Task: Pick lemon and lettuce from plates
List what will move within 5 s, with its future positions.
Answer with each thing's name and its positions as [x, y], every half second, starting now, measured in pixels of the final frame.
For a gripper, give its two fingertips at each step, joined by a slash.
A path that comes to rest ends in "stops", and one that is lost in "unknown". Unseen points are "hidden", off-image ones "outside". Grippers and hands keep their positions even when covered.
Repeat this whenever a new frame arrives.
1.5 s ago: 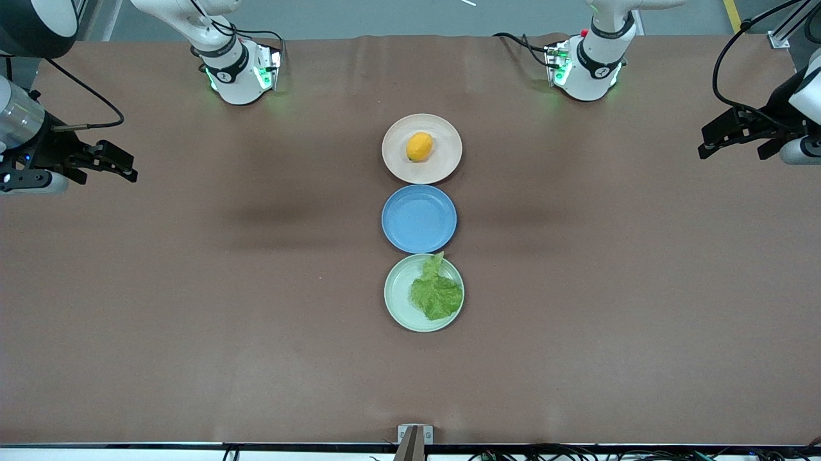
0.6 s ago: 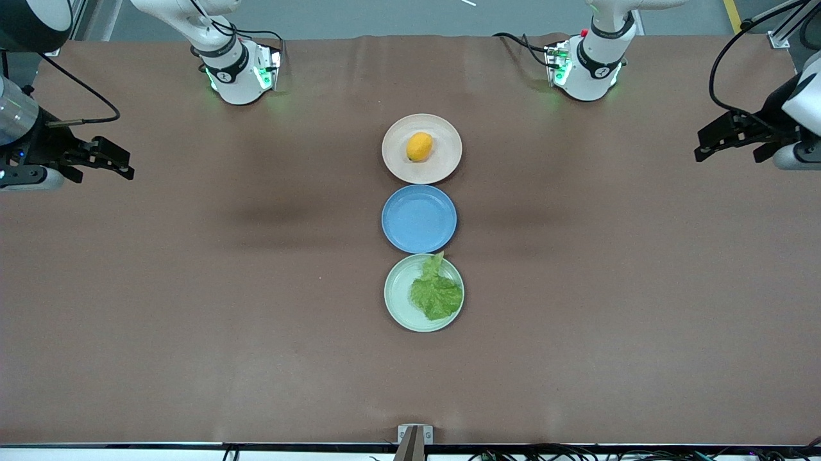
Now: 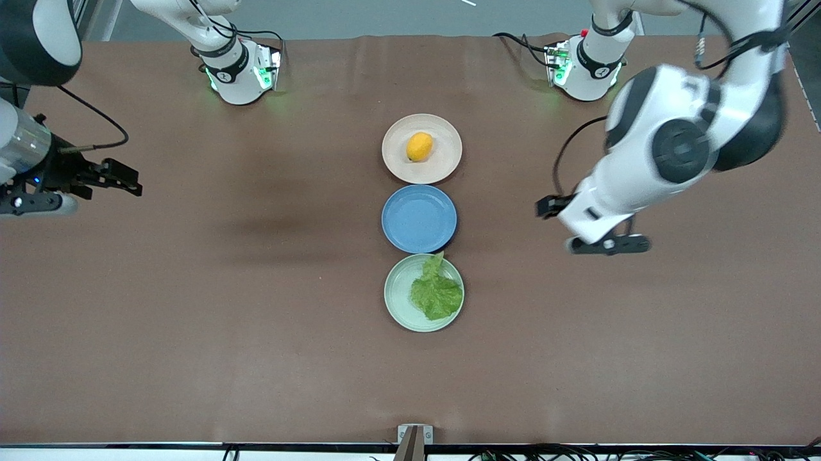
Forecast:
yellow lemon: [419, 146] [419, 146] [419, 146] [419, 146] [419, 146] [419, 147] [419, 149] [402, 158] [344, 189] [269, 235] [239, 263]
green lettuce leaf: [436, 291] [436, 291] [436, 291] [436, 291] [436, 291] [436, 291] [435, 292] [440, 292] [457, 292] [519, 269] [563, 254]
robot's left gripper: [547, 215]/[591, 214] [471, 256]/[508, 243] [426, 286]/[452, 263] [424, 292]/[447, 272] [431, 292]/[451, 274] [432, 293]/[449, 278] [436, 291]/[445, 282] [438, 289]/[439, 289] [446, 295]/[447, 294] [527, 272]/[528, 271] [572, 254]/[573, 253]
robot's right gripper: [93, 194]/[138, 191] [171, 185]/[212, 185] [325, 136]/[362, 147] [388, 133]/[421, 144] [401, 135]/[430, 147] [409, 136]/[436, 148] [409, 139]/[434, 150] [407, 145]/[425, 155] [350, 175]/[372, 184] [246, 233]/[271, 233] [228, 262]/[251, 259]

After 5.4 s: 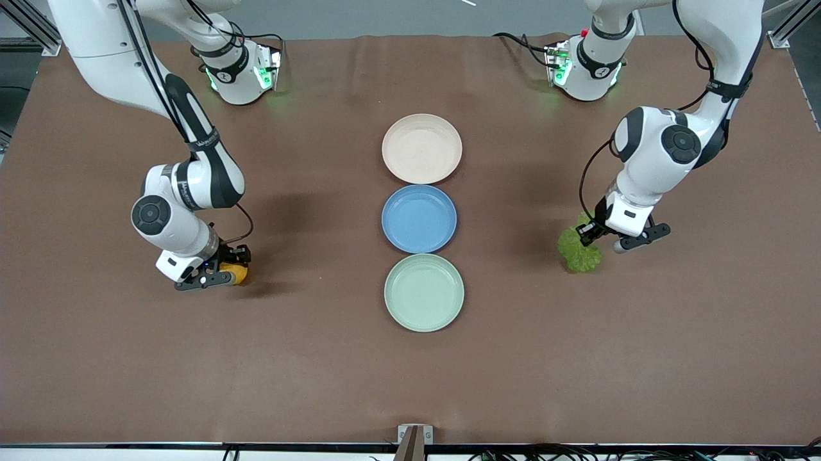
robot's left gripper: [584, 244]/[585, 244] [588, 243]/[592, 242] [590, 244]/[614, 243] [625, 218]/[665, 217] [678, 195]/[727, 194] [697, 187]/[750, 186] [700, 187]/[753, 186] [703, 187]/[757, 186] [713, 187]/[767, 185] [705, 183]/[760, 182] [701, 183]/[755, 183]
robot's right gripper: [221, 268]/[244, 264] [215, 269]/[242, 264] [193, 271]/[230, 265] [148, 256]/[190, 253] [115, 247]/[159, 246] [96, 251]/[142, 250] [82, 239]/[127, 240] [78, 215]/[125, 215] [76, 195]/[124, 195] [77, 182]/[125, 182] [77, 176]/[125, 175]

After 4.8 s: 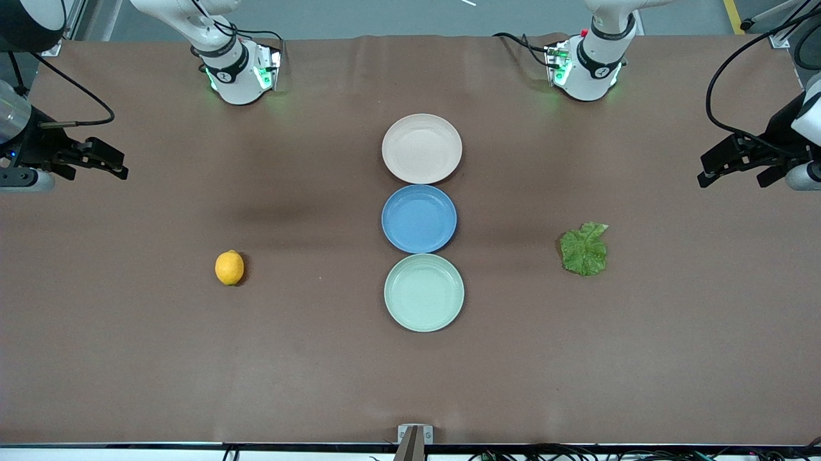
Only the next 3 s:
robot's left gripper: [703, 183]/[757, 183] [707, 184]/[762, 183] [706, 184]/[761, 183] [698, 179]/[753, 179] [686, 163]/[741, 164] [689, 162]/[744, 162] [694, 164]/[749, 164]

